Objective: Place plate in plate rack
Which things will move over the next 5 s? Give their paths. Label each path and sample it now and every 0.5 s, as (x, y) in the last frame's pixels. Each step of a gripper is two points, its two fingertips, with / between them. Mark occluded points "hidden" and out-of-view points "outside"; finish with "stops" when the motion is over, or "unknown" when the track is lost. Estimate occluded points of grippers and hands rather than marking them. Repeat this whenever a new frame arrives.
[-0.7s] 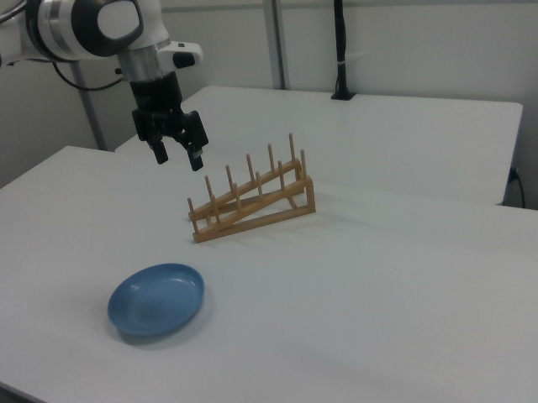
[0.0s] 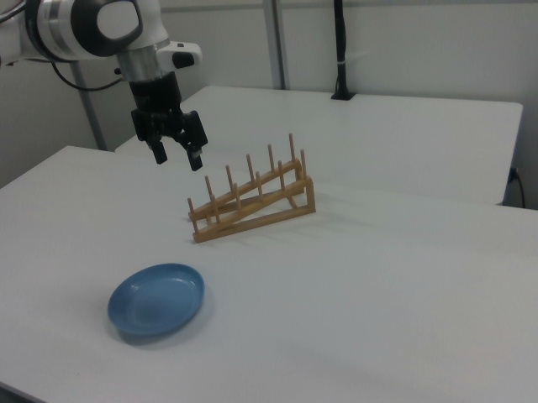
blue plate: (156, 300) (156, 300) (156, 300) (157, 298) (158, 290) (163, 270) (174, 213) (199, 150) (218, 129) (232, 134) (245, 139)
gripper: (197, 168)/(165, 162) (201, 181)/(163, 179) (209, 241)/(172, 240) (209, 287)/(180, 287) (201, 297)/(194, 297) (208, 270)/(205, 270) (210, 205)/(208, 205) (215, 136)/(213, 136) (244, 104)/(243, 104) (258, 121)/(256, 122) (261, 126)/(260, 127)

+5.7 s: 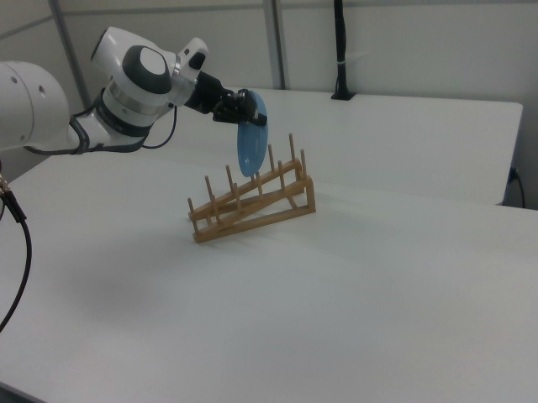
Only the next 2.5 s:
blue plate: (252, 133) (245, 146) (245, 155) (245, 165) stops
gripper: (265, 121)/(264, 122) (257, 130)/(255, 131) (260, 126)/(244, 134) (242, 131)/(220, 132) (196, 155)/(166, 150) (192, 172)/(157, 164)

